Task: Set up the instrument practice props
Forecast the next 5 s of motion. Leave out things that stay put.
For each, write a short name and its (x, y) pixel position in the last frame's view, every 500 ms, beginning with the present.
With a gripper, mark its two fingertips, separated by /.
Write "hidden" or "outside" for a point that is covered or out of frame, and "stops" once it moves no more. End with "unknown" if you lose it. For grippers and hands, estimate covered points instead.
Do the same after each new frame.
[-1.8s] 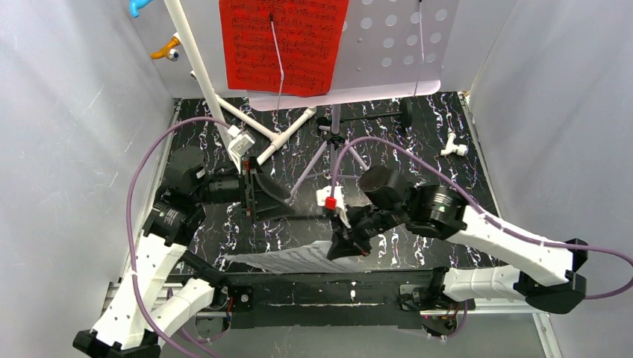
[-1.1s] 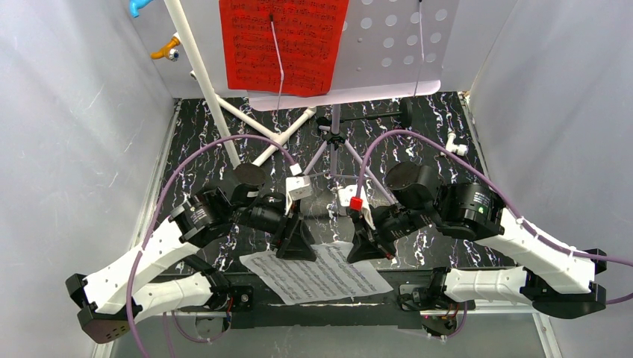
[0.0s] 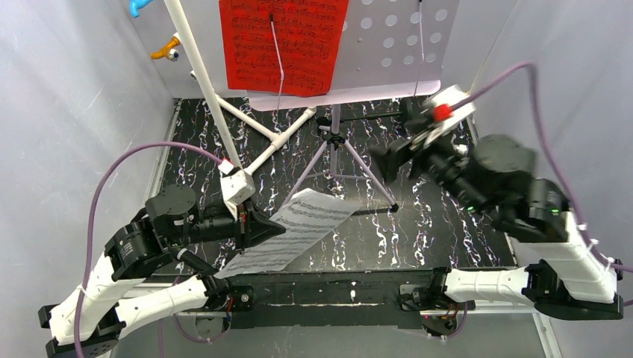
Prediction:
white sheet music: (290, 233) (303, 203) (310, 180) (302, 171) (308, 170) (319, 142) (332, 97) (346, 64) (361, 41) (376, 36) (388, 38)
robot's left gripper: (287, 227)/(287, 228) (283, 193)/(284, 194) (294, 171)/(294, 172) (280, 168)/(280, 169) (286, 167)/(286, 168) (300, 134)/(300, 135) (315, 88)/(316, 89) (337, 45)/(338, 46) (344, 23)/(346, 24) outside (360, 5)/(361, 5)
robot's right gripper: (367, 146)/(402, 124) (366, 59)/(406, 44) (395, 35)/(440, 25) (410, 20)/(449, 10) (413, 26)/(438, 19) (412, 26)/(421, 23) (420, 23)/(420, 23) stops

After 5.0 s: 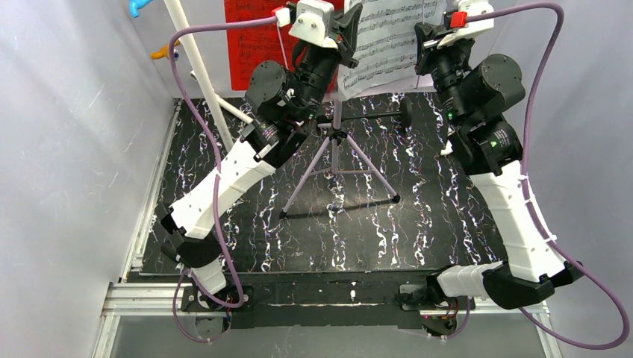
white sheet music: (388, 38) (389, 38) (388, 40) (387, 41) (387, 41) (387, 41) (390, 42) (395, 44) (401, 46) (422, 50) (446, 56)
red sheet music: (287, 43) (287, 43) (287, 43) (287, 43) (287, 43) (287, 43) (289, 44) (291, 45) (294, 47) (311, 50) (329, 54)
lilac tripod music stand: (341, 97) (341, 97) (341, 97) (341, 97) (341, 97) (341, 97) (344, 98) (348, 100) (352, 103) (366, 105) (383, 112)
black round-base microphone stand: (374, 117) (374, 117) (374, 117) (374, 117) (374, 117) (374, 117) (374, 117) (375, 117) (376, 117) (383, 119) (396, 124)
robot's left gripper: (359, 1)/(360, 1) (354, 1)/(360, 3) (318, 21)/(355, 31) (262, 102)/(291, 124) (247, 215)/(270, 222) (274, 208)/(301, 211) (281, 190)/(306, 193) (287, 189)/(311, 192) (298, 189)/(318, 191) (313, 197)/(331, 200) (320, 203)/(336, 205)
robot's right gripper: (419, 23)/(419, 23) (411, 30)/(424, 26) (415, 53)/(450, 44) (397, 149)/(429, 139) (365, 185)/(389, 176) (348, 156)/(360, 149) (350, 151)/(355, 147) (354, 150)/(357, 147) (364, 158)/(367, 155) (380, 163)/(383, 160) (392, 174)/(395, 171)

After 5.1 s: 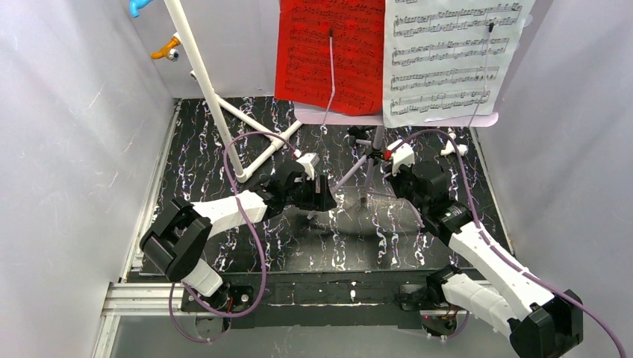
white sheet music: (451, 57) (480, 56) (496, 55) stops
red sheet music: (332, 54) (360, 47) (376, 43) (371, 45) stops
lilac tripod music stand: (386, 114) (407, 110) (420, 108) stops
black round-base microphone stand: (399, 126) (418, 125) (430, 125) (430, 125) (430, 125) (430, 125) (430, 125) (430, 125) (430, 125) (427, 124) (423, 121)
robot's left gripper: (319, 202)/(335, 204) (330, 204)/(345, 206) (340, 194)/(357, 196) (339, 195)/(357, 196) (331, 192)/(351, 195) (312, 196)/(330, 203) (287, 212)/(305, 221) (280, 218)/(300, 227) (283, 220)/(303, 226) (281, 219)/(302, 223) (285, 204)/(308, 207)
robot's right gripper: (390, 173)/(394, 171) (407, 172)/(411, 170) (420, 167)/(424, 166) (413, 169)/(419, 167) (403, 182)/(433, 175) (437, 178)/(470, 186) (444, 172)/(466, 190) (422, 122)/(432, 141) (417, 110)/(421, 125) (415, 109)/(415, 115) (412, 98)/(411, 101)

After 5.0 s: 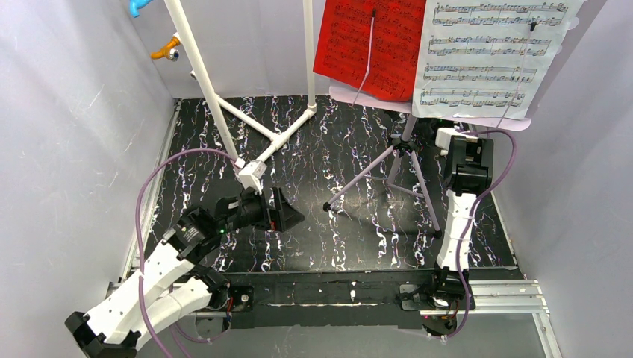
black round-base microphone stand: (423, 121) (417, 120) (412, 121) (410, 121) (407, 122) (394, 121) (369, 118) (339, 128) (305, 168) (282, 206) (273, 225)
black microphone: (189, 265) (189, 265) (187, 268) (187, 268) (182, 269) (178, 272) (178, 276) stops
robot's left gripper: (282, 213)/(304, 216) (296, 174)/(321, 178) (334, 129)/(358, 136) (356, 112)/(375, 121) (368, 107)/(384, 113) (381, 107)/(383, 108) (370, 106)/(373, 107) (343, 113)/(347, 114) (313, 121)/(317, 122) (279, 155)/(283, 157) (271, 198)/(273, 202)
robot's right gripper: (414, 100)/(414, 102) (400, 97)/(400, 99) (396, 98)/(396, 100) (396, 99)/(395, 102) (391, 101)/(390, 104) (390, 102)/(389, 105) (412, 94)/(408, 114) (439, 122)/(445, 143) (459, 149)/(477, 169) (416, 176)/(443, 181) (367, 226)/(373, 203)

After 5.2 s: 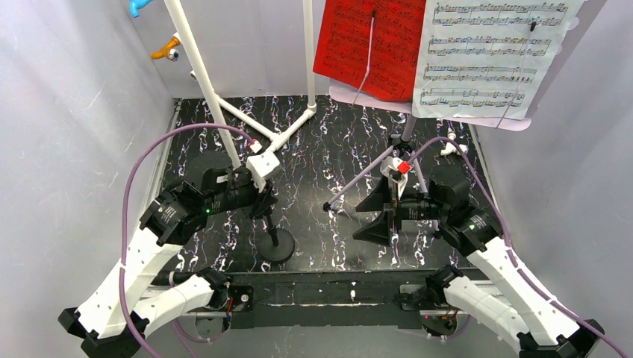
black round-base microphone stand: (271, 229) (280, 219) stops
black microphone: (178, 278) (178, 278) (178, 278) (178, 278) (178, 278) hidden hidden hidden hidden (188, 224) (189, 181)
robot's left gripper: (275, 194)/(278, 198) (287, 182)/(293, 193) (239, 171)/(268, 193) (174, 199)/(207, 186) (159, 251)/(174, 222) (161, 277)/(165, 247) (171, 285)/(165, 258) (172, 284)/(167, 265) (172, 258)/(172, 247) (168, 215)/(171, 207) (163, 157)/(170, 150)
robot's right gripper: (353, 234)/(355, 209) (328, 253)/(332, 227) (320, 249)/(329, 223) (320, 246)/(330, 221) (322, 247)/(332, 222) (323, 247)/(332, 221) (326, 247)/(336, 219) (325, 245)/(334, 218) (327, 243)/(337, 216) (321, 242)/(332, 216) (320, 227)/(335, 202)

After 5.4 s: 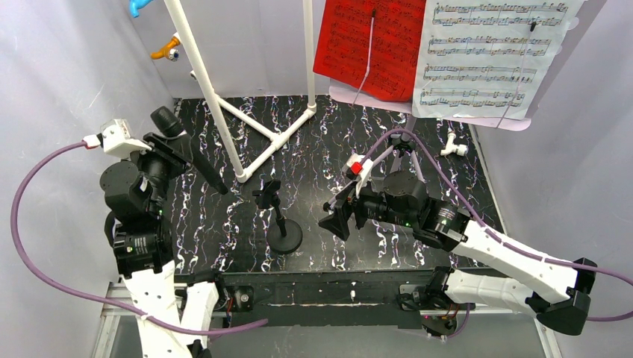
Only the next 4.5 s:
black microphone: (190, 149) (200, 98) (258, 118) (292, 141) (298, 157) (307, 186) (313, 203) (318, 205) (331, 202) (335, 201)
robot's left gripper: (176, 139)/(185, 134) (184, 80)/(191, 77) (255, 101)/(260, 101) (292, 125)/(297, 127) (291, 129)/(297, 131) (297, 154)/(302, 160) (315, 181)/(317, 187) (319, 190)/(320, 197) (302, 186)/(311, 211) (228, 188)/(257, 208)
robot's right gripper: (319, 222)/(334, 198) (312, 210)/(328, 186) (289, 184)/(306, 168) (286, 179)/(300, 165) (289, 187)/(301, 174) (300, 186)/(314, 166) (314, 172)/(326, 154) (305, 176)/(314, 166) (318, 176)/(326, 167) (331, 173)/(340, 163)

